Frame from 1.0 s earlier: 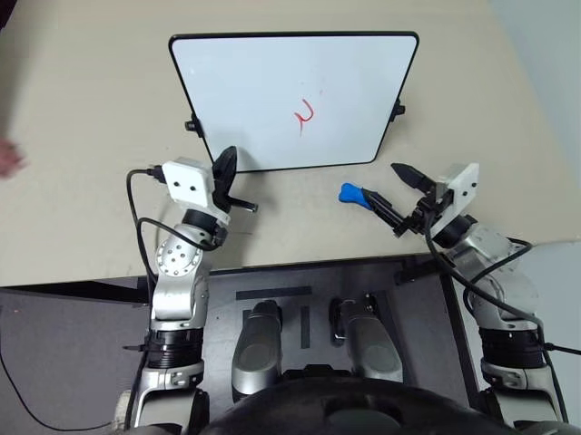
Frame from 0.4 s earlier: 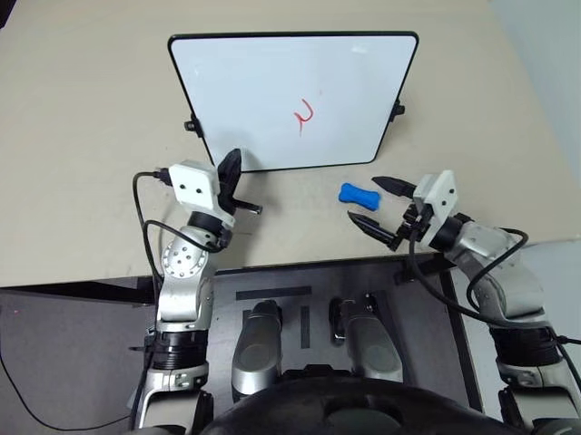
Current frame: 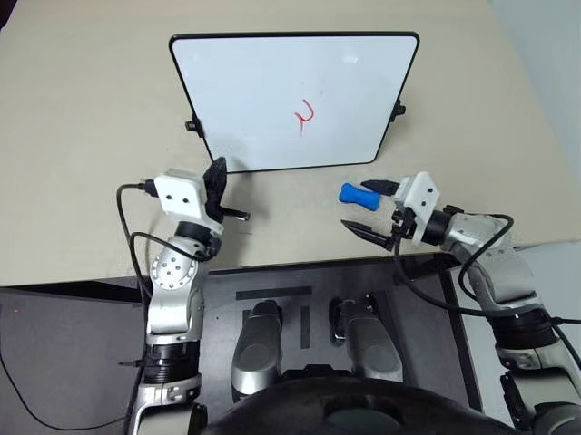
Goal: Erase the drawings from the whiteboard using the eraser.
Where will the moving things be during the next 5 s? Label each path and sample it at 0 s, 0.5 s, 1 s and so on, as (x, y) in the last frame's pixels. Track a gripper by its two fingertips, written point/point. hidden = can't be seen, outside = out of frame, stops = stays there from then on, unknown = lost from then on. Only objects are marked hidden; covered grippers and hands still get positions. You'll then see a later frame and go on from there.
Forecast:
blue bone-shaped eraser: (360, 197) (360, 194) (360, 193) (326, 130) (308, 109) (304, 128) (303, 135) (305, 135) (310, 102) (334, 163) (350, 204)
black-framed whiteboard: (294, 101) (294, 101) (294, 101) (284, 99) (282, 93) (280, 93) (279, 94) (277, 91) (278, 92) (281, 100) (279, 101)
left gripper: (222, 157)/(224, 162) (222, 157)/(225, 162) (224, 156)/(226, 161) (224, 154)/(226, 160) (223, 151)/(225, 157) (223, 151)/(225, 157) (224, 150)/(226, 155) (224, 149)/(226, 154) stops
right gripper: (340, 220)/(360, 183) (346, 216)/(360, 191) (354, 198)/(360, 192) (320, 139)/(325, 133) (303, 117)/(306, 111) (300, 135)/(302, 129) (300, 142)/(302, 136) (301, 142)/(304, 135) (305, 112)/(308, 105) (328, 175)/(332, 164) (342, 221)/(348, 204)

